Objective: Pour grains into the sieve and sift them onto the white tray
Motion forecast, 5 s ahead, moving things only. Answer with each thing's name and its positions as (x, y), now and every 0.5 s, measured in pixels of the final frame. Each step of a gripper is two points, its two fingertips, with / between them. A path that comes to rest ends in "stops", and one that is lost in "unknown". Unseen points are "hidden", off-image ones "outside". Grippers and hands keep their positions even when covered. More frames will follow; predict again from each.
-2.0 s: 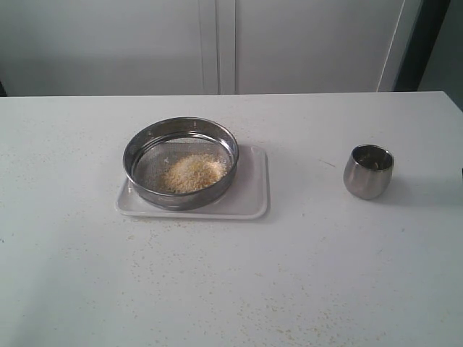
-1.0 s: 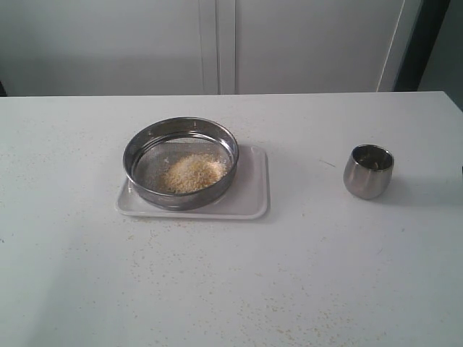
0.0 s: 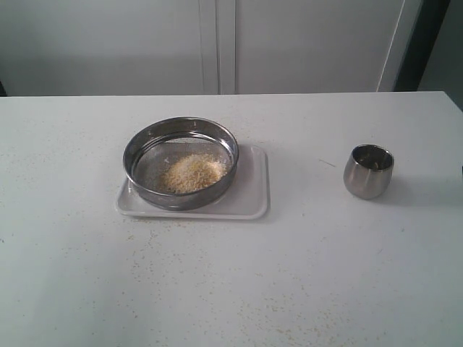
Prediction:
robot's left gripper: outside outside outside (49, 115)/(52, 114) (102, 115)/(105, 115) (108, 136)/(133, 132) (118, 156)/(144, 150) (131, 164)/(146, 161) (134, 166)/(143, 165) (135, 166)/(143, 164) (133, 155)/(138, 154)

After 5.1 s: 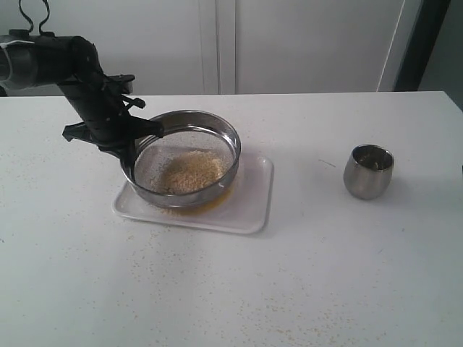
round metal sieve: (181, 159) (182, 157) (180, 163) (182, 152) (195, 160) (189, 149) (199, 147) (206, 152) (190, 153) (182, 153) (183, 152)
fine yellow grains: (193, 177) (193, 177) (192, 180) (194, 179) (196, 180) (194, 179) (196, 180) (201, 184) (199, 186) stops
robot's left gripper: (132, 155)/(138, 154) (134, 150)/(140, 149) (133, 157)/(138, 156) (139, 148)/(144, 147) (143, 149)/(149, 148) (146, 148)/(152, 147) (136, 158)/(142, 157) (143, 153)/(149, 151) (146, 155)/(152, 155) (146, 146)/(151, 145) (151, 158)/(157, 157)

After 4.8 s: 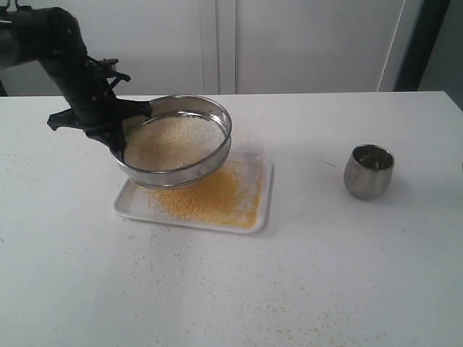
round metal sieve: (172, 142) (198, 168) (209, 176) (211, 168) (215, 164) (218, 171) (190, 155) (217, 176) (194, 156) (168, 149) (177, 150)
robot's left gripper: (127, 146)/(133, 144) (156, 163)/(161, 162) (145, 158)/(151, 156) (162, 167)/(168, 166) (152, 169)/(159, 168) (145, 166)/(151, 164) (158, 156)/(163, 154) (126, 157)/(132, 156) (116, 151)/(122, 149) (126, 155)/(132, 153) (144, 157)/(150, 155)

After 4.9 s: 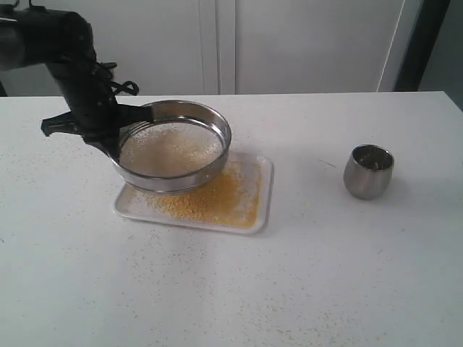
round metal sieve: (171, 146) (199, 164) (184, 153) (190, 156) (178, 155) (169, 149) (185, 150) (205, 165) (209, 172) (190, 170) (183, 167)
robot's left gripper: (122, 151)/(128, 149) (121, 154)/(127, 152) (137, 157)/(143, 155) (158, 162)/(164, 160) (154, 163)/(160, 162) (147, 166)/(153, 166) (141, 158)/(148, 157) (135, 163)/(142, 162) (121, 166)/(128, 165) (133, 167)/(139, 167) (127, 157)/(134, 156)

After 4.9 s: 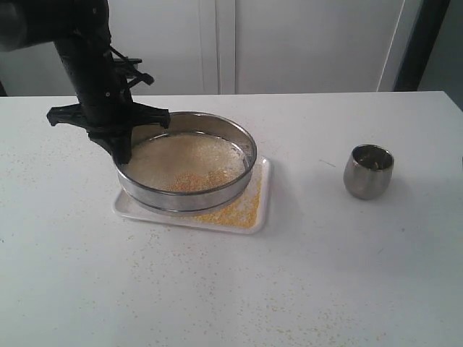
round metal sieve: (186, 162) (171, 186) (156, 229) (144, 247) (133, 262) (133, 274) (136, 277) stops
robot's left gripper: (127, 156)/(134, 155) (116, 162)/(123, 162) (101, 201)/(108, 202) (102, 217)/(108, 219) (88, 225)/(94, 227) (92, 236)/(98, 238) (95, 243)/(101, 245) (95, 244)/(101, 246) (82, 242)/(112, 252) (80, 239)/(113, 249) (79, 219)/(112, 229)

